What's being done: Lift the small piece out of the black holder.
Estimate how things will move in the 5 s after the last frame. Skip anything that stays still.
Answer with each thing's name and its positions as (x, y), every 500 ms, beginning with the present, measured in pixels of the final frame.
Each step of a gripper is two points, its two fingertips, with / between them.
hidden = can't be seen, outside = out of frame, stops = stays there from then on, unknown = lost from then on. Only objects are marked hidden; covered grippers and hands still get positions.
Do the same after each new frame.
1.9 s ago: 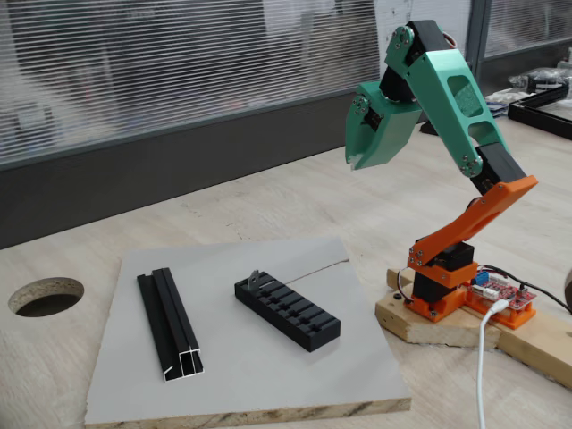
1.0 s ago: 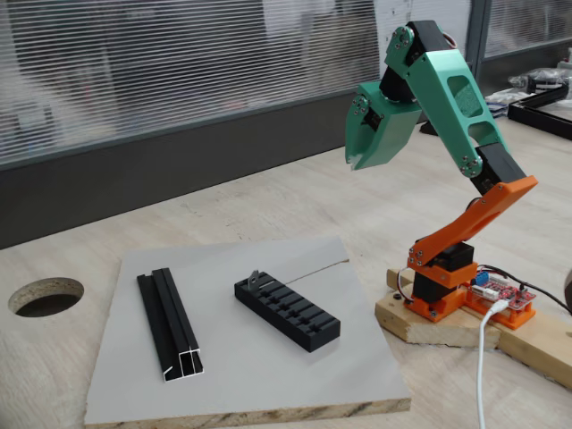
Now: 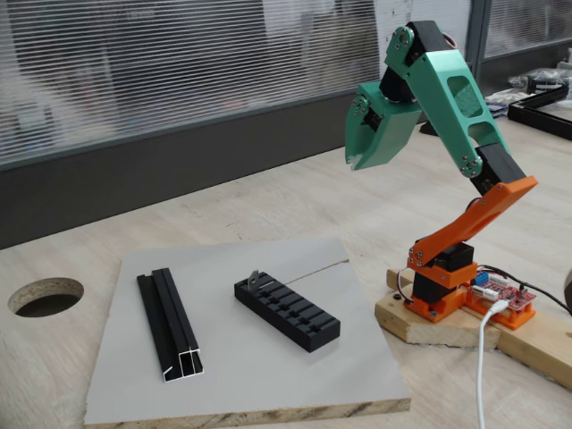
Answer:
gripper: (377, 177)/(378, 178) (377, 177)/(378, 178) (376, 177)/(377, 178) (352, 192)/(354, 193) (295, 216)/(297, 217) (277, 225)/(279, 225) (275, 255)/(277, 256) (278, 254)/(279, 255) (278, 254)/(279, 255) (278, 256)/(288, 271) (278, 249)/(306, 287)

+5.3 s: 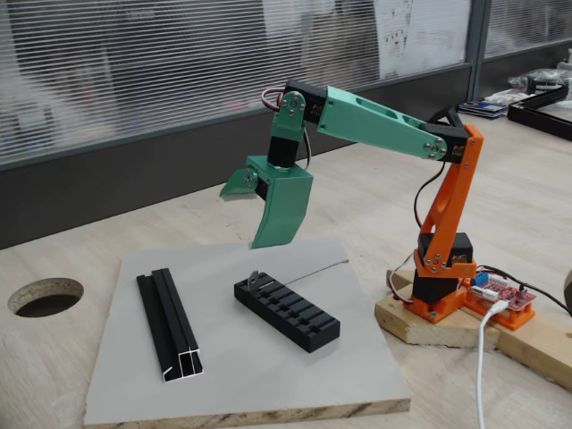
gripper: (279, 248)/(307, 288) (291, 261)/(321, 298) (291, 279)/(320, 314) (265, 281)/(290, 318) (261, 281)/(286, 318) (265, 295)/(289, 332) (266, 294)/(290, 330) (266, 285)/(297, 316) stops

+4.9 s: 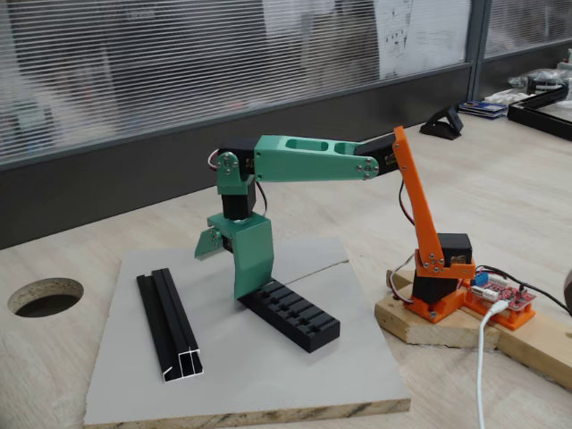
gripper: (267, 289)/(299, 319) (264, 297)/(299, 329) (265, 296)/(298, 329) (267, 290)/(295, 323) (265, 294)/(296, 327) (265, 293)/(296, 326) (265, 293)/(295, 326) (265, 293)/(296, 325) (267, 300)/(279, 314) (266, 299)/(268, 301) (268, 293)/(268, 293)

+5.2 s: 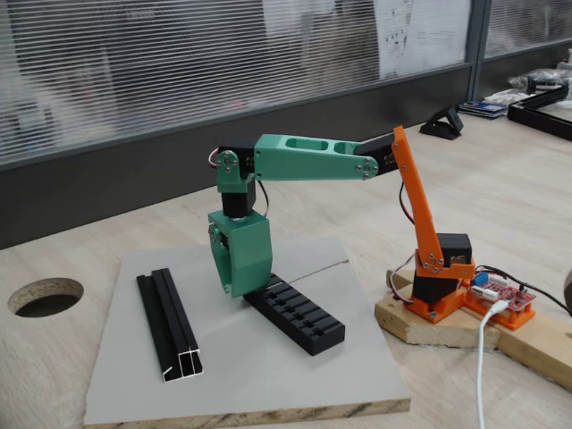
small metal bracket: (264, 284) (263, 282) (262, 276) (261, 266) (260, 249) (261, 217) (266, 194) (272, 177) (275, 172) stops
gripper: (268, 292)/(269, 293) (269, 292)/(269, 292) (266, 285)/(266, 286) (263, 276)/(264, 276) (258, 252)/(258, 252) (257, 223)/(257, 224) (260, 203)/(260, 203) (269, 177)/(269, 177) (270, 175)/(270, 175) stops

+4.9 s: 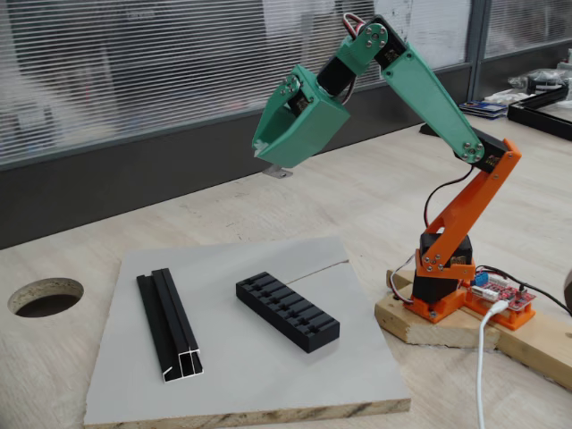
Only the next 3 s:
small metal bracket: (277, 170) (282, 162) (285, 157) stops
gripper: (271, 172)/(271, 172) (275, 165)/(275, 165) (279, 159)/(279, 160) stops

